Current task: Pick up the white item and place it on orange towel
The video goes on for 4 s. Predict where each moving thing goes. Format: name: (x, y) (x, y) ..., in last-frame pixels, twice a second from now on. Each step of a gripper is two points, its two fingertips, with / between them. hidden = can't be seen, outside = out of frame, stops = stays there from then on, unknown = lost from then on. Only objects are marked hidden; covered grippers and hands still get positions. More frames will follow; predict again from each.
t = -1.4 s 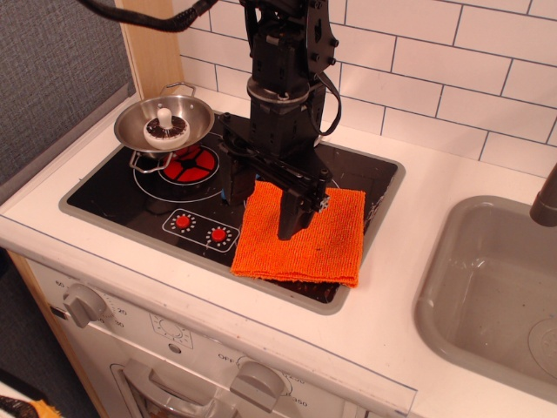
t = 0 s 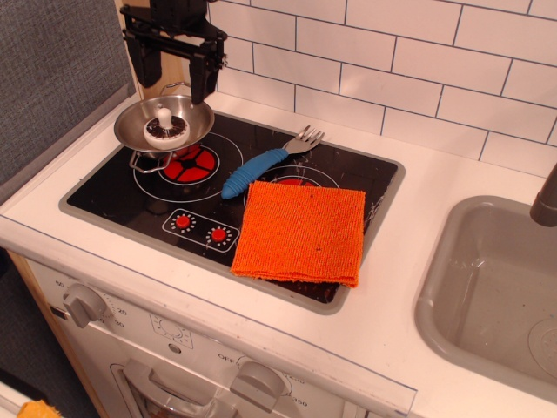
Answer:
white toy mushroom: (166, 130) (166, 130) (166, 130) (161, 134) (164, 97) (228, 105) (287, 167) (292, 200) (305, 218)
black robot gripper: (149, 86)/(198, 103) (130, 113)/(180, 128) (135, 129)/(187, 141) (132, 138)/(184, 145) (137, 104)/(189, 116) (198, 113)/(250, 135) (254, 167)/(305, 194) (259, 188)/(308, 219) (259, 193)/(310, 226)

